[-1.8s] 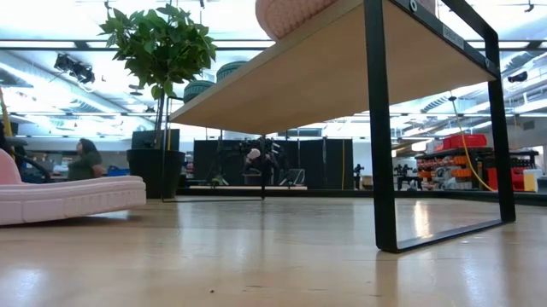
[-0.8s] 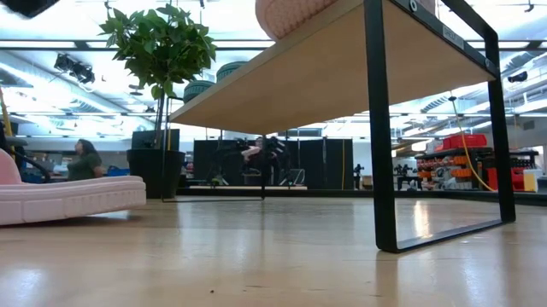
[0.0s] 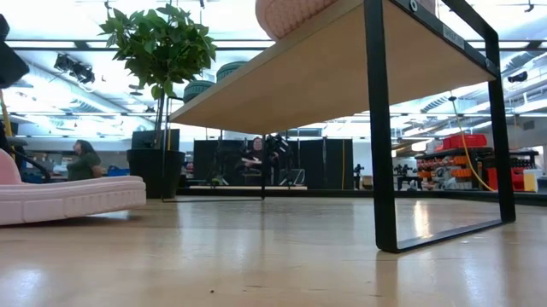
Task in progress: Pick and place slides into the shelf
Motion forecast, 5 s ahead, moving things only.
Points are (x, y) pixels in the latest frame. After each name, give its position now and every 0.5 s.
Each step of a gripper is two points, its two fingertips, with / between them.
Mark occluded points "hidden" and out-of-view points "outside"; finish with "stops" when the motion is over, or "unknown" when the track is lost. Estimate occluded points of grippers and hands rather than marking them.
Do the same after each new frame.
pink slide sandal: (41, 193) (39, 194) (43, 194) (57, 191) (71, 189) (77, 188) (78, 188) (79, 188) (79, 188) (79, 188) (76, 141)
robot's left gripper: outside outside outside outside outside outside outside outside outside outside/(5, 150) (6, 173)/(31, 151)

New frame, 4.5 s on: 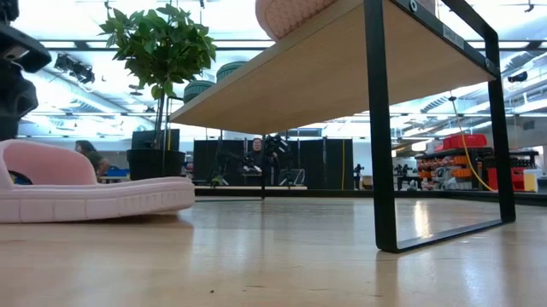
pink slide sandal: (79, 188) (76, 141) (74, 94) (90, 50) (174, 20) (235, 0) (249, 0) (270, 1) (276, 5) (281, 9) (275, 12)
wooden shelf with black metal frame: (338, 92) (338, 92) (338, 92) (338, 92) (338, 92) (338, 92) (338, 92) (339, 92) (344, 92) (349, 92) (349, 92)
pink slide sandal: (333, 15) (333, 15) (333, 15) (333, 15) (333, 15) (333, 15) (333, 15) (335, 15) (341, 14) (347, 13) (347, 13)
robot's left gripper: outside/(5, 150) (6, 173)/(31, 151) (32, 104)/(33, 102) outside outside outside outside outside outside outside outside
robot's right gripper: outside outside outside outside outside/(384, 2) outside outside outside stops

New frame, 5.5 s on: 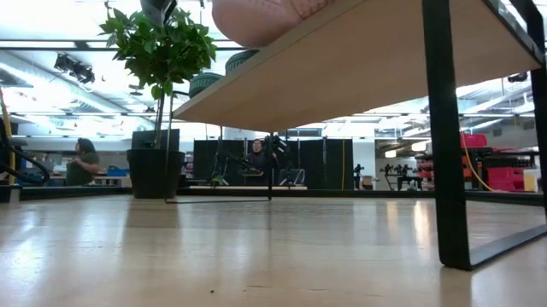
pink slide sandal: (275, 10) (274, 10) (258, 5) (269, 0) (271, 0) (276, 2) (281, 4) (283, 4) (285, 4) (288, 3) (288, 1)
wooden shelf with black metal frame: (364, 90) (371, 90) (377, 90) (377, 90) (377, 90) (380, 89) (382, 88) (386, 88) (390, 87) stops
pink slide sandal: (357, 6) (362, 2) (366, 1) (366, 1) (366, 1) (369, 0) (372, 0) hidden hidden hidden hidden
robot's left gripper: outside outside outside outside outside outside outside outside (275, 4)/outside outside outside

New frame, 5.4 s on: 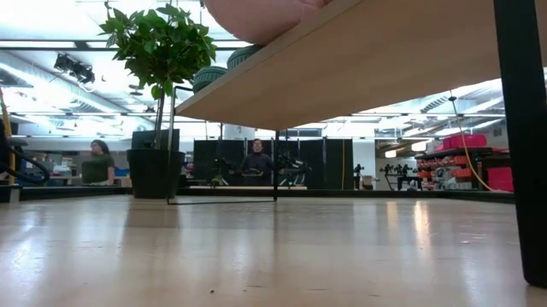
pink slide sandal: (284, 3) (284, 3) (284, 3) (283, 4) (283, 4) (275, 7) (275, 7) (279, 5) (284, 3) (276, 8) (267, 12)
robot's left gripper: outside outside outside (251, 5)/(251, 5) (249, 51)/(249, 50) (240, 64)/(240, 64) (225, 52)/(225, 52) (250, 32)/(250, 32) (260, 32)/(260, 32) (237, 59)/(237, 59) (222, 70)/(222, 70)

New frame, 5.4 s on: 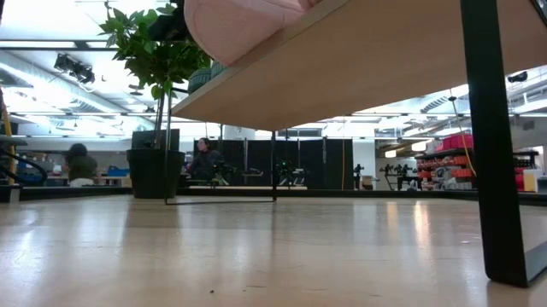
robot's left gripper: (226, 68)/(226, 68) (257, 37)/(257, 37) outside outside outside outside outside outside (119, 3)/(118, 2) (127, 16)/(126, 15) (133, 37)/(131, 34)

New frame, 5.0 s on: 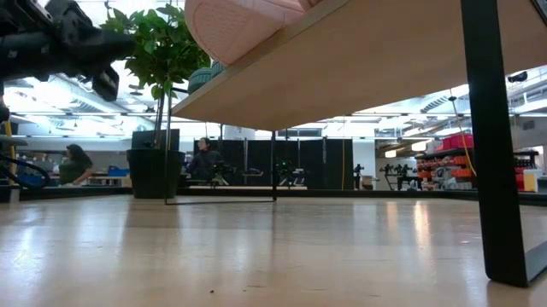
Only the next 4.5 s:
robot's left gripper: (133, 37)/(131, 34) (134, 67)/(133, 64) stops
robot's right gripper: outside outside outside outside outside (441, 9)/(441, 9) (428, 52)/(428, 52) (431, 57)/(431, 57) (432, 71)/(432, 71) (430, 73)/(429, 74)

